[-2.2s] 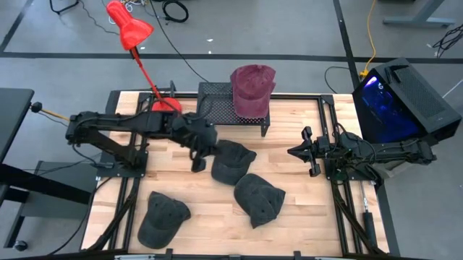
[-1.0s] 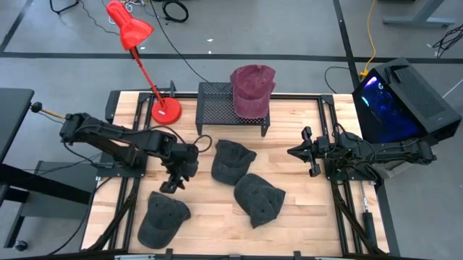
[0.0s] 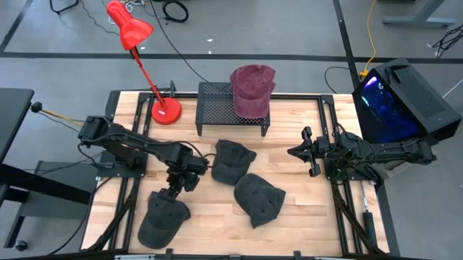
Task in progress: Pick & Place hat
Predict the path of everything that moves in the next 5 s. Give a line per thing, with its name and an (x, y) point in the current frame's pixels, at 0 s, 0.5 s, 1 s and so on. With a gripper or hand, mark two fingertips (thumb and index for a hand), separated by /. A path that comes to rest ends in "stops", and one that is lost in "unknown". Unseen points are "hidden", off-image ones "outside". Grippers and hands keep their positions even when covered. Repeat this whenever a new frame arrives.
robot's left gripper: (180, 194)/(173, 204) (178, 198)/(171, 207) (177, 200)/(171, 207) (177, 201)/(171, 207) (177, 201)/(171, 207) (174, 203)/(171, 207) (171, 203)/(171, 203) (171, 197)/(171, 197) (177, 191)/(177, 191) (180, 187)/(177, 191) (179, 188)/(173, 195)

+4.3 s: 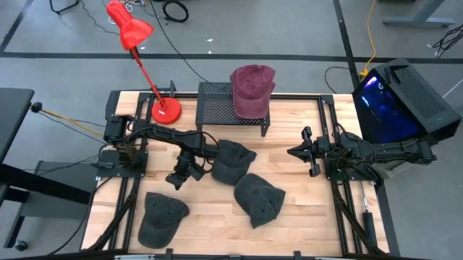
robot's left gripper: (179, 189)/(178, 190) (180, 188)/(174, 194) (179, 187)/(173, 194) (180, 185)/(174, 193) (175, 188)/(168, 196) (174, 191)/(168, 198) (174, 195)/(168, 201) (174, 199)/(167, 204) (173, 200)/(167, 205) (171, 201)/(169, 203) (172, 201)/(171, 202)

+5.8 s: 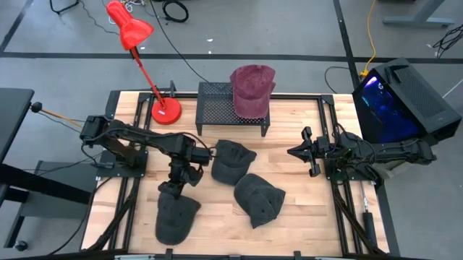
dark gray baseball cap: (176, 217) (186, 201) (200, 176) (205, 153) (202, 128) (206, 117) (208, 113) (209, 109) (210, 103) (211, 97) (212, 97)
robot's left gripper: (179, 198)/(177, 199) (183, 192)/(182, 194) (186, 174)/(185, 176) (195, 146)/(194, 148) (197, 121)/(196, 123) (199, 108)/(198, 110) (204, 93)/(203, 95) (208, 89)/(207, 91) (212, 84)/(212, 86) (216, 75)/(216, 78) (218, 76)/(218, 78)

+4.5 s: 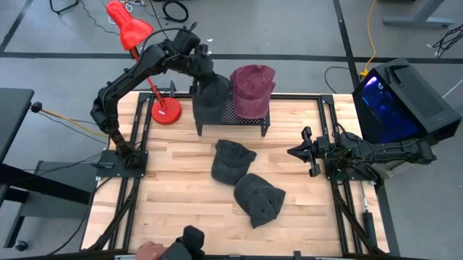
human hand: (166, 254)/(174, 245) (171, 251)/(178, 241) (176, 248)/(182, 236) (173, 254)/(178, 242) outside outside outside outside outside outside outside
robot's left gripper: (216, 75)/(216, 78) (218, 76)/(218, 78) (218, 75)/(218, 78) (214, 78)/(214, 81) (212, 80)/(212, 82) (208, 83)/(208, 86) (214, 84)/(214, 86) (216, 81)/(217, 83) (218, 76)/(219, 79) stops

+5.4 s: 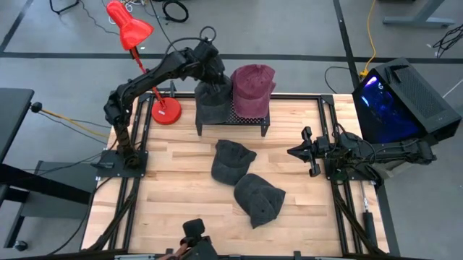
human hand: (185, 254)/(186, 244) (183, 252)/(180, 238) (181, 251)/(174, 233) outside outside outside outside outside outside outside outside
robot's left gripper: (219, 77)/(220, 79) (217, 74)/(219, 77) (211, 67)/(215, 76) (202, 61)/(207, 72) (200, 76)/(204, 86) (215, 98)/(216, 109) (224, 120)/(223, 133) (232, 146)/(228, 159) (226, 158)/(223, 171) (220, 183)/(217, 197) (224, 188)/(221, 200)

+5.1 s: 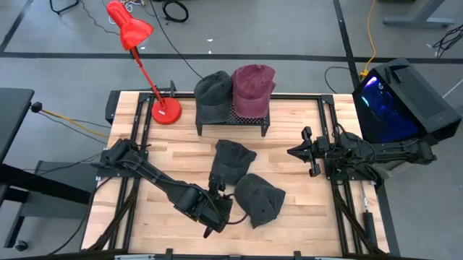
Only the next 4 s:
robot's left gripper: (226, 189)/(222, 201) (223, 184)/(221, 196) (219, 175)/(218, 185) (218, 174)/(217, 184) (222, 176)/(221, 186) (224, 175)/(224, 183) (224, 178)/(223, 181) (224, 178)/(224, 179) (221, 172)/(221, 173)

